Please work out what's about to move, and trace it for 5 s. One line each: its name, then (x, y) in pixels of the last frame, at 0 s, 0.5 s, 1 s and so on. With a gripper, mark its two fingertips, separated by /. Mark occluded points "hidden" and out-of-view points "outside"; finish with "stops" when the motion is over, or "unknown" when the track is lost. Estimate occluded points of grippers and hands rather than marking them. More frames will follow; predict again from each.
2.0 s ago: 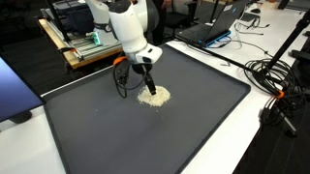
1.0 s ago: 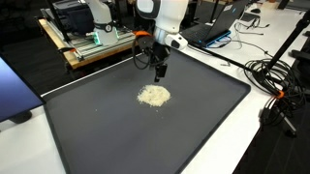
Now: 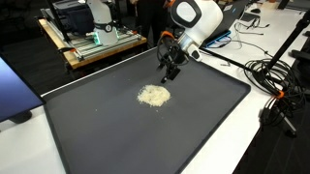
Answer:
gripper: (162, 82)/(158, 72) (170, 89)/(164, 78) (173, 94)/(169, 82) (172, 98)/(171, 83) (168, 99)/(166, 81) (161, 98)/(160, 79) (155, 101)/(155, 81) (150, 109)/(152, 90) (148, 112)/(151, 94) (141, 101)/(145, 85) (139, 90)/(145, 74)

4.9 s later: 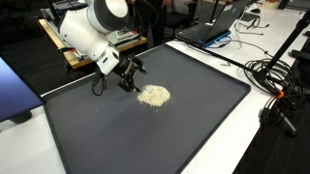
gripper: (139, 91)/(145, 75) (136, 85)/(144, 71) (139, 79)/(146, 66) (133, 79)/(138, 68) (130, 78)/(135, 70) (135, 73)/(139, 68) (147, 57)/(151, 53) (156, 43)/(164, 38) (137, 50)/(149, 42) (125, 66)/(136, 57) (127, 82)/(136, 72)

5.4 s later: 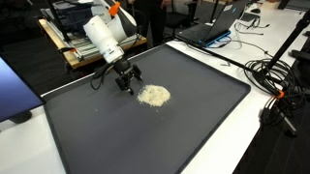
gripper: (134, 94)/(142, 84) (137, 97)/(145, 87) (138, 95)/(145, 85) (137, 90)/(143, 81) (141, 85)/(146, 77) (144, 79)/(148, 70) (146, 69)/(149, 60) (146, 59)/(151, 52) (148, 56)/(151, 52) (156, 62)/(154, 60) (165, 70)/(160, 68)

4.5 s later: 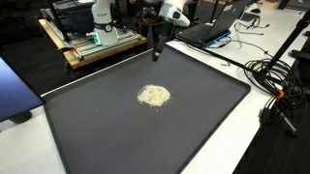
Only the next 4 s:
gripper: (155, 61)/(154, 59) (165, 70)/(160, 67) (166, 66)/(161, 65) (168, 64)/(162, 63) (170, 65)/(163, 64) (179, 70)/(170, 66) (183, 74)/(175, 68) (178, 68)/(175, 61) (162, 57)/(166, 51)

